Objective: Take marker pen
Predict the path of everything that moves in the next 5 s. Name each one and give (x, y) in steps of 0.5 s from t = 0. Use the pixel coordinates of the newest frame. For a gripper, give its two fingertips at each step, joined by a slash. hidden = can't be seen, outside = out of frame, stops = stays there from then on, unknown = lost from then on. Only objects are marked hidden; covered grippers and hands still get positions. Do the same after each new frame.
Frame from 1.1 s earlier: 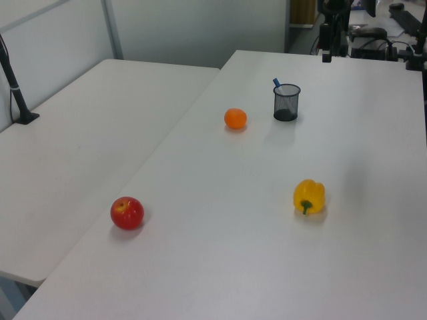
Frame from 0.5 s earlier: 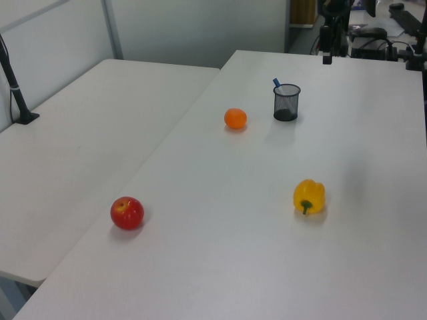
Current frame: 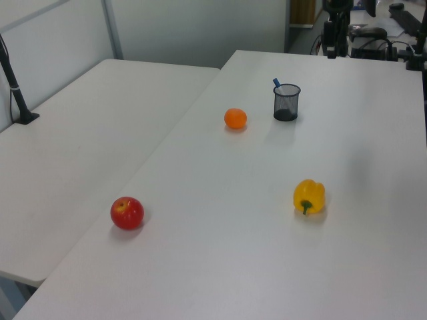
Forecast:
blue and white marker pen: (284, 97) (284, 97) (284, 97) (284, 97) (284, 97) (285, 97) (285, 96) (283, 88) (281, 58) (295, 75) (313, 104)
gripper: (341, 44)/(331, 58) (329, 43)/(317, 55) (301, 54)/(288, 67) (285, 70)/(272, 81) (279, 78)/(273, 84) (278, 80)/(274, 83) (277, 80)/(274, 82) (275, 70)/(273, 72) (276, 37)/(272, 39) (283, 55)/(280, 58) (296, 93)/(294, 96)

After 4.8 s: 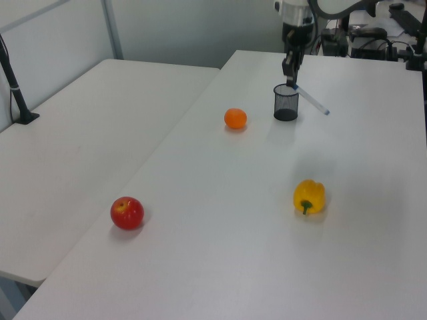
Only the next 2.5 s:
blue and white marker pen: (309, 98) (319, 118) (313, 148) (307, 160) (304, 168) (304, 168)
gripper: (292, 82)/(290, 85) (301, 104)/(299, 107) (294, 136)/(293, 139) (291, 139)/(289, 144) (292, 128)/(285, 144) (300, 86)/(292, 101)

